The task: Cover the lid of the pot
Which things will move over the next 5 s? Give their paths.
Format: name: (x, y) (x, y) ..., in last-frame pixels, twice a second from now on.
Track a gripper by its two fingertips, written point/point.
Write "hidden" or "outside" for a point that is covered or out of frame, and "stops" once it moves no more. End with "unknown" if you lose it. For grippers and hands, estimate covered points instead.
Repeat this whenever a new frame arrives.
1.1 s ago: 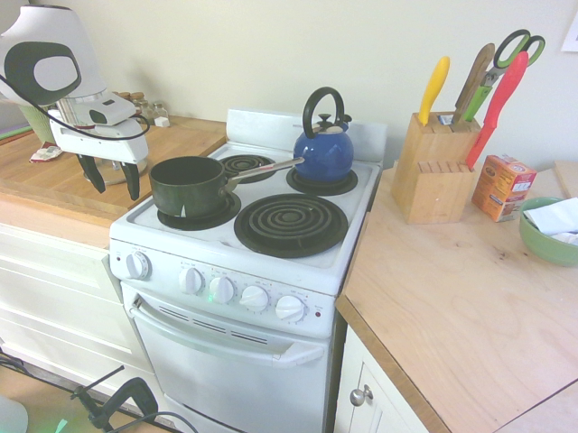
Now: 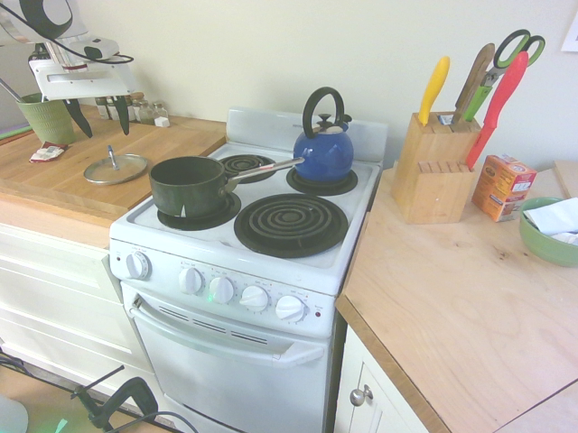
glass pot lid: (116, 168) (116, 168) (116, 168) (116, 168) (116, 168) (117, 167) (133, 152) (149, 137) (164, 126) (173, 141) (182, 156)
gripper: (125, 132)/(93, 134) (132, 150)/(100, 154) (129, 152)/(97, 156) (129, 155)/(100, 159) (121, 157)/(106, 159) (117, 158)/(112, 159) (111, 151)/(108, 151) (121, 100)/(121, 100) (167, 117)/(167, 117) (186, 141)/(186, 141) (188, 146)/(188, 146)

